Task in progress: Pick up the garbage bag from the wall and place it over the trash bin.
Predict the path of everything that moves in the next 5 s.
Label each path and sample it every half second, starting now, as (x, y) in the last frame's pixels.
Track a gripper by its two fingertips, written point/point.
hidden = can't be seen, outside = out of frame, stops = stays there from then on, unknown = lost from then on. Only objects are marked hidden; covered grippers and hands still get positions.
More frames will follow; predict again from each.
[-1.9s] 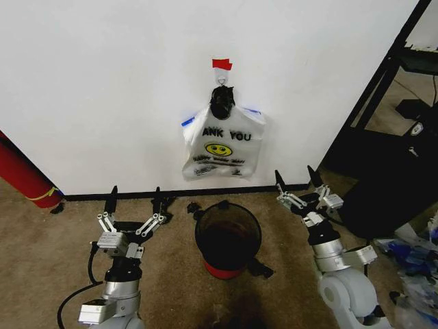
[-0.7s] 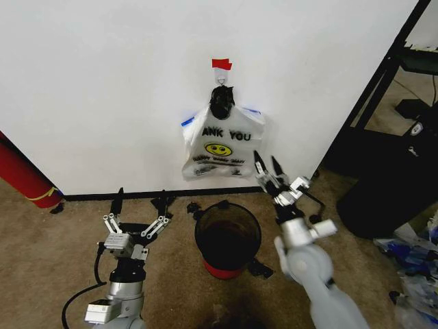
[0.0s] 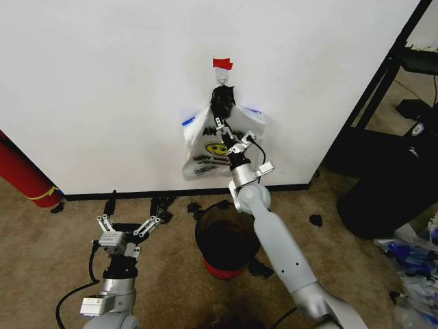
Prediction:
robot's right gripper: (223, 120)/(215, 112) (220, 120)/(212, 112) (222, 120)/(213, 112) (220, 114)/(211, 107) (217, 112)/(212, 108) (220, 115)/(220, 114) (219, 118)/(217, 117) (224, 118)/(217, 113) (222, 114)/(220, 113) (222, 115)/(222, 115) (223, 129)/(223, 129)

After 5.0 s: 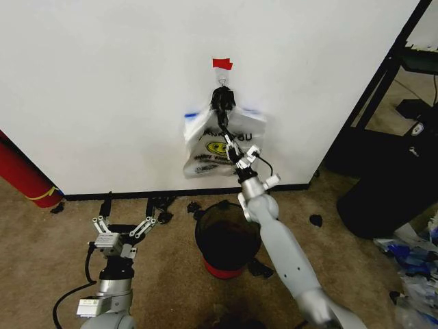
translucent plastic bag with blue handles: (224, 141) (224, 141) (239, 145) (248, 158) (250, 165) (250, 171) (251, 174) (253, 175) (244, 168) (235, 161) (231, 159)
robot's left gripper: (111, 193)/(149, 194) (113, 191)/(151, 192) (110, 189)/(150, 190) (109, 187)/(149, 188) (109, 188)/(148, 188) (110, 187)/(150, 188) (110, 187)/(150, 188) (112, 187)/(151, 189) (139, 175)/(175, 184) (177, 162)/(201, 164) (205, 169)/(229, 170)
robot's right gripper: (223, 129)/(223, 129) (242, 165)/(242, 165) (254, 184)/(254, 184) (263, 206)/(263, 206) (266, 222)/(266, 222) (263, 235)/(263, 235) (272, 255)/(272, 255) (280, 255)/(280, 255) (263, 187)/(263, 187) (254, 202)/(254, 202) (246, 206)/(246, 206)

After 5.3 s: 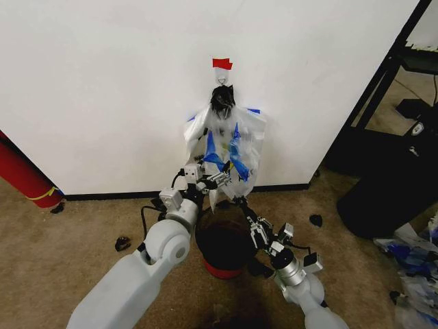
translucent plastic bag with blue handles: (231, 159) (229, 159) (230, 159) (227, 163) (222, 164) (220, 163) (221, 162) (222, 161) (223, 160) (223, 160) (223, 165)
robot's left gripper: (203, 162)/(228, 162) (206, 163)/(223, 162) (213, 162)/(217, 162) (211, 158)/(212, 158) (208, 160)/(208, 160) (212, 161)/(212, 161) (215, 161)/(215, 161) (215, 162)/(215, 162) (214, 162)/(214, 162) (213, 164)/(213, 164) (197, 169)/(197, 169)
robot's right gripper: (243, 208)/(243, 208) (243, 208)/(243, 208) (246, 207)/(246, 207) (253, 210)/(253, 211) (265, 231)/(263, 238) (250, 175)/(231, 188) (239, 163)/(219, 180) (228, 163)/(214, 183) (234, 161)/(227, 169) (240, 167)/(240, 167) (252, 162)/(252, 162)

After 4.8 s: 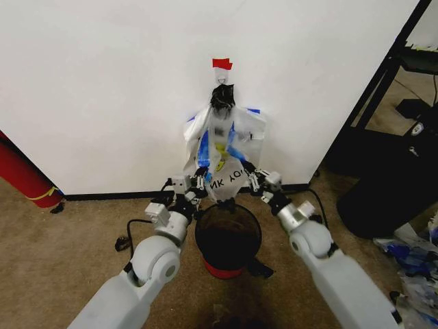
translucent plastic bag with blue handles: (222, 161) (224, 171) (221, 182) (218, 193) (220, 202) (223, 211) (224, 224) (224, 238) (223, 237) (224, 248) (223, 245)
robot's left gripper: (207, 164)/(207, 164) (184, 178)/(185, 178) (170, 180)/(170, 180) (160, 183)/(160, 183) (170, 190)/(170, 190) (178, 203)/(179, 203) (178, 225)/(178, 225) (177, 243)/(177, 243) (178, 241)/(178, 241) (177, 246)/(177, 247) (173, 243)/(173, 243)
robot's right gripper: (240, 162)/(240, 162) (259, 187)/(258, 187) (267, 217)/(267, 217) (269, 231)/(269, 231) (267, 227)/(267, 228) (258, 243)/(258, 243) (271, 257)/(271, 257) (266, 278)/(266, 278) (268, 271)/(268, 271) (270, 287)/(270, 287) (271, 264)/(271, 264)

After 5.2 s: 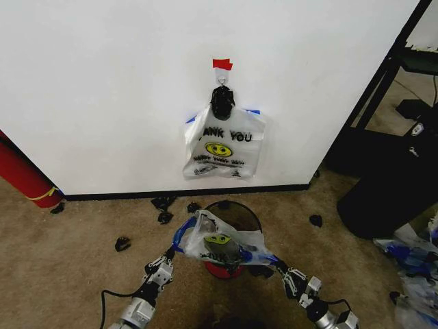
robot's left gripper: (172, 245)/(172, 245) (171, 251)/(171, 251) (168, 244)/(169, 244) (159, 238)/(171, 247) (164, 242)/(182, 268) (165, 213)/(183, 244) (179, 186)/(199, 206) (203, 180)/(222, 195) (206, 186)/(224, 201) (210, 192)/(226, 209) (214, 203)/(226, 217)
robot's right gripper: (274, 258)/(274, 258) (278, 251)/(278, 251) (272, 247)/(272, 247) (283, 250)/(281, 252) (288, 260)/(278, 274) (302, 222)/(283, 242) (301, 177)/(270, 193) (347, 165)/(310, 166) (358, 175)/(321, 170) (353, 177)/(316, 173) (354, 181)/(316, 178)

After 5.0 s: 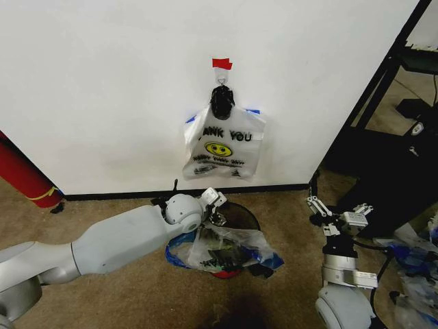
translucent plastic bag with blue handles: (223, 249) (226, 250) (230, 256) (226, 258) (221, 253) (224, 256) stops
black mesh trash bin with red base: (228, 239) (230, 239) (230, 242) (221, 244) (211, 240) (214, 243) stops
robot's left gripper: (214, 203)/(226, 217) (211, 211)/(216, 214) (207, 219)/(207, 219) (192, 225)/(192, 225) (185, 240)/(185, 240) (185, 241)/(186, 241) (173, 229)/(184, 224) (207, 207)/(231, 227) (221, 217)/(238, 242) (218, 214)/(234, 236) (220, 214)/(228, 223)
robot's right gripper: (354, 181)/(316, 178) (350, 183)/(312, 180) (346, 183)/(309, 181) (347, 183)/(310, 181) (341, 183)/(305, 182) (347, 187)/(309, 185) (345, 187)/(307, 186) (322, 195)/(290, 200) (316, 190)/(284, 198) (316, 192)/(283, 200) (310, 197)/(279, 206)

